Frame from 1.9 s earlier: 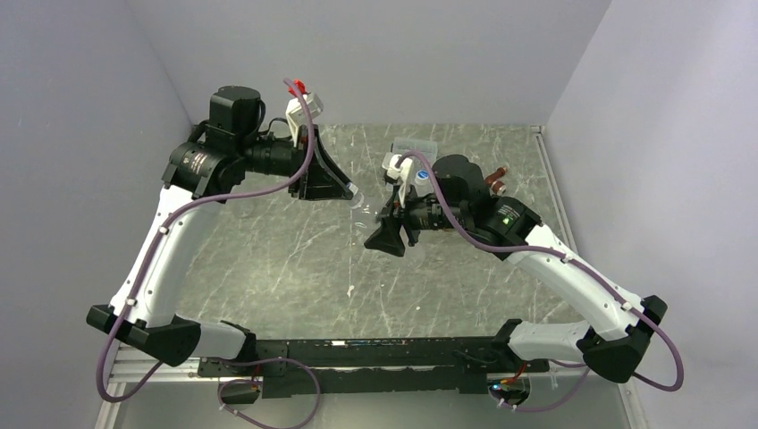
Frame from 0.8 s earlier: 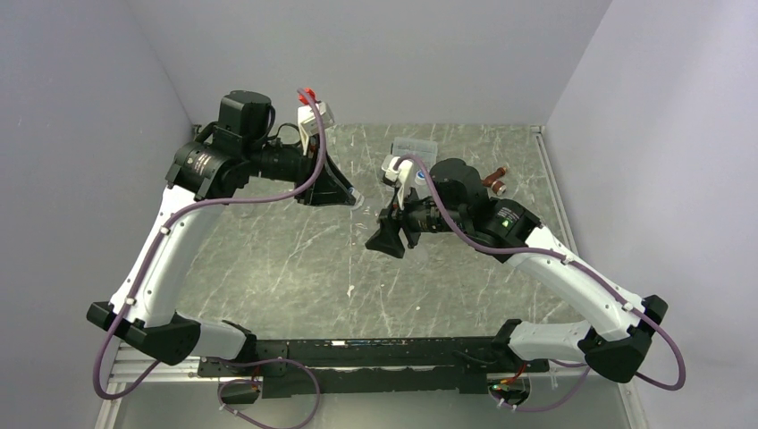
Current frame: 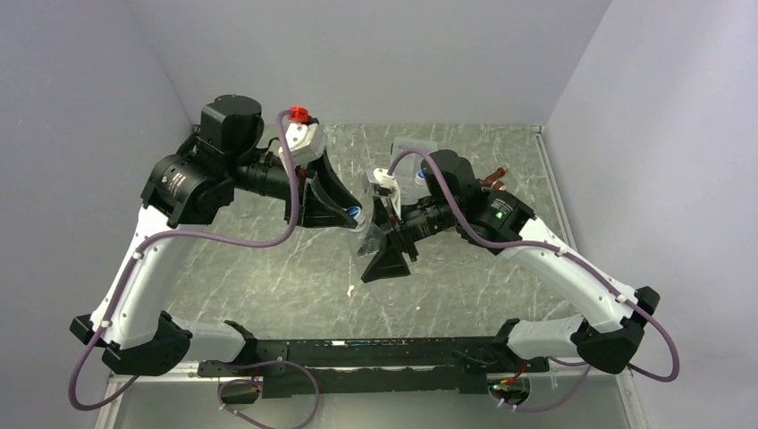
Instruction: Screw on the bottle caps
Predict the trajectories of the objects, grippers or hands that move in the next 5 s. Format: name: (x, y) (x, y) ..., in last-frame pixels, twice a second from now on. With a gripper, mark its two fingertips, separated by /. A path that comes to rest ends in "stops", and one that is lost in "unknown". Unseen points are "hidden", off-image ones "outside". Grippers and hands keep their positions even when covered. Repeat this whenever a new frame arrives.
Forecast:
clear plastic bottle: (373, 241) (374, 241) (376, 230) (378, 215) (380, 193) (378, 186) (375, 186) (373, 187) (372, 188) (372, 190) (371, 206)
blue and white bottle cap: (354, 213) (356, 214) (358, 203) (362, 188) (371, 161) (370, 151) (368, 150) (366, 151) (363, 152) (362, 153) (357, 173)
robot's left gripper: (362, 212)/(359, 224) (363, 214)/(361, 226) (364, 205)/(364, 223) (357, 188)/(365, 226) (333, 159)/(355, 194) (345, 139)/(368, 171) (356, 138)/(374, 171) (363, 134)/(380, 165) (367, 137)/(381, 162) (372, 147)/(378, 159) (369, 169)/(372, 184)
robot's right gripper: (361, 276)/(357, 254) (361, 275)/(360, 254) (357, 262)/(358, 238) (354, 243)/(358, 217) (354, 208)/(368, 186) (350, 199)/(366, 179) (348, 198)/(365, 178) (347, 199)/(364, 179) (345, 200)/(362, 181) (345, 203)/(361, 182) (347, 230)/(351, 205)

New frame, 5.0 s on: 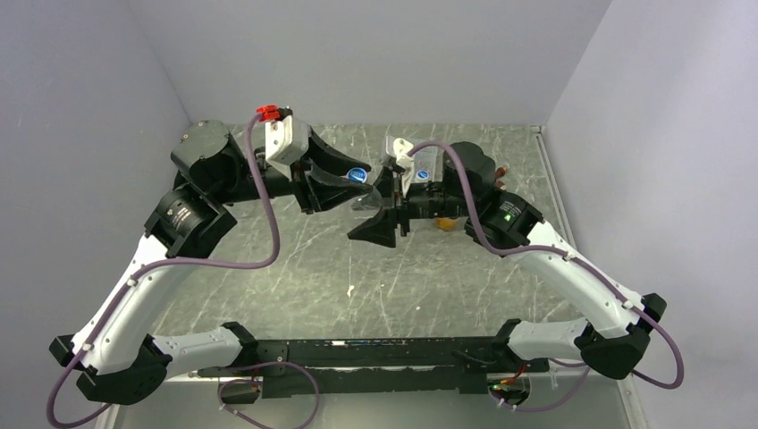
clear plastic bottle: (371, 207) (378, 220) (381, 210) (383, 201) (382, 195) (379, 192) (380, 189) (382, 183) (381, 175) (378, 170) (376, 169)
blue and white bottle cap: (356, 175) (354, 192) (363, 176) (368, 162) (366, 155) (363, 152) (364, 151) (370, 144) (370, 136) (368, 130) (364, 129)
robot's left gripper: (369, 171)/(372, 186) (371, 190)/(369, 207) (379, 176)/(378, 191) (381, 161)/(381, 173) (377, 153)/(380, 165) (374, 149)/(377, 161) (364, 137)/(378, 167) (355, 144)/(368, 179) (351, 128)/(367, 162) (356, 116)/(372, 150) (362, 115)/(376, 146)
robot's right gripper: (349, 232)/(351, 207) (361, 251)/(353, 226) (362, 241)/(359, 215) (361, 226)/(362, 202) (358, 219)/(361, 197) (355, 217)/(359, 195) (354, 211)/(359, 188) (356, 205)/(362, 181) (354, 191)/(365, 170) (352, 184)/(367, 164) (350, 181)/(366, 163)

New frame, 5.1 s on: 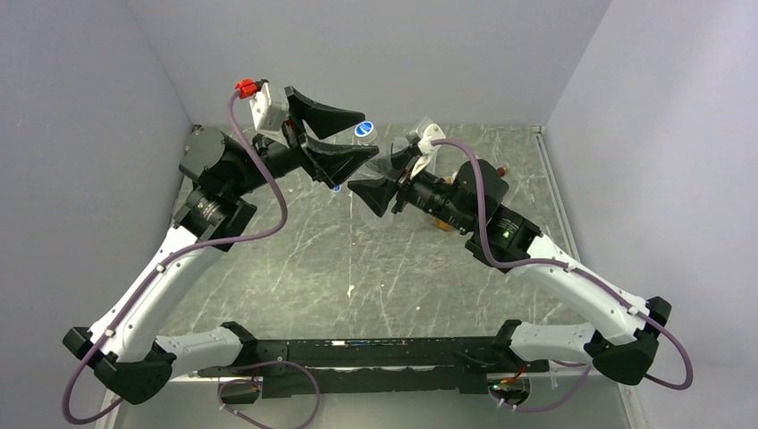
robot's left gripper: (363, 116)/(377, 146) (366, 115)/(378, 141) (370, 119)/(375, 129) (369, 121)/(374, 131) (363, 121)/(370, 129) (355, 117)/(362, 122) (349, 113)/(355, 118) (350, 114)/(356, 119) (355, 121)/(359, 128) (353, 120)/(358, 128) (344, 103)/(358, 121)
robot's right gripper: (349, 182)/(365, 163) (347, 183)/(363, 164) (345, 184)/(362, 165) (346, 187)/(362, 169) (345, 191)/(360, 172) (342, 191)/(355, 171) (338, 189)/(350, 170) (341, 194)/(344, 176) (343, 206)/(339, 185) (343, 206)/(340, 185) (349, 214)/(343, 191)

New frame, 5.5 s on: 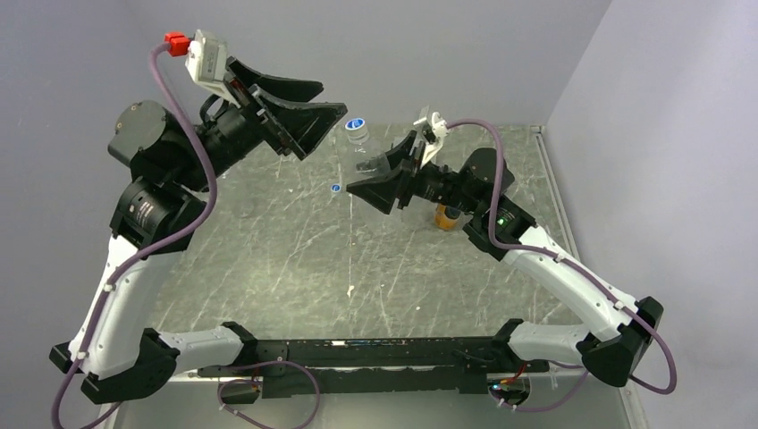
clear plastic bottle: (370, 167) (369, 164) (368, 161) (367, 159) (366, 157) (369, 162) (373, 171) (377, 181) (379, 168) (376, 151) (363, 145)
blue and white bottle cap: (355, 124) (355, 120) (354, 118) (354, 118) (354, 118) (355, 123) (358, 132) (360, 142) (364, 125) (366, 101) (348, 98)
robot's left gripper: (323, 84)/(346, 103) (338, 102)/(363, 109) (339, 102)/(363, 109) (344, 104)/(365, 111) (347, 106)/(365, 112) (353, 107)/(363, 111) (366, 113)/(372, 122) (377, 133)/(376, 147) (370, 128)/(369, 171) (321, 79)/(351, 101) (322, 80)/(353, 87)
robot's right gripper: (347, 186)/(355, 167) (344, 180)/(358, 164) (342, 176)/(358, 160) (341, 173)/(357, 158) (340, 170)/(357, 155) (340, 171)/(356, 155) (349, 186)/(350, 168) (360, 207)/(346, 187) (356, 196)/(348, 174) (347, 161)/(359, 146) (338, 158)/(356, 146)

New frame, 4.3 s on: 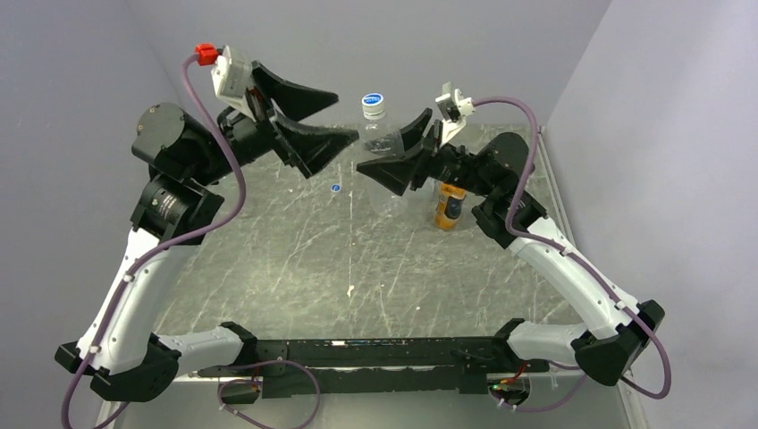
clear plastic bottle: (381, 153) (368, 148) (361, 143) (359, 142) (364, 149) (367, 153) (366, 151) (364, 149) (365, 146) stops
blue and white bottle cap: (373, 102) (355, 99) (343, 98) (342, 101) (348, 107) (351, 110) (350, 106) stops
robot's left gripper: (336, 96)/(356, 129) (323, 77)/(355, 87) (323, 85)/(351, 89) (336, 90)/(353, 92) (345, 91)/(354, 93) (365, 106)/(370, 114) (371, 124)/(372, 149) (326, 82)/(353, 110) (326, 84)/(357, 91) (334, 88)/(360, 91) (348, 92)/(359, 94)
robot's right gripper: (357, 165)/(363, 146) (339, 162)/(356, 148) (336, 157)/(355, 145) (334, 157)/(354, 145) (336, 156)/(354, 143) (347, 181)/(346, 165) (355, 196)/(345, 179) (348, 161)/(357, 147) (344, 155)/(362, 143) stops

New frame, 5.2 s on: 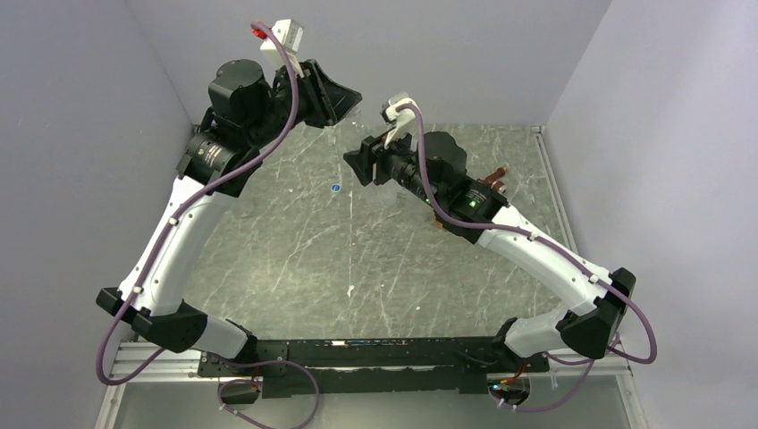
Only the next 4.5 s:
clear plastic bottle: (368, 142) (372, 147) (373, 164) (366, 162) (362, 148) (362, 142) (362, 144) (365, 153) (368, 161) (359, 150)
blue and white bottle cap: (352, 101) (356, 107) (354, 126) (345, 124) (344, 107) (345, 101) (342, 105) (342, 115) (341, 126) (342, 106)
robot's left gripper: (351, 94)/(360, 95) (359, 97)/(367, 102) (366, 120)/(367, 132) (340, 101)/(357, 132) (325, 79)/(354, 89) (334, 90)/(354, 93) (345, 94)/(353, 96) (362, 119)/(364, 130) (354, 116)/(363, 152) (323, 77)/(351, 88)
robot's right gripper: (345, 155)/(363, 144) (348, 164)/(357, 149) (352, 193)/(343, 174) (349, 185)/(347, 167) (333, 168)/(346, 151) (336, 154)/(354, 140) (339, 156)/(353, 141) (347, 188)/(340, 169) (346, 187)/(342, 168) (331, 169)/(344, 152)

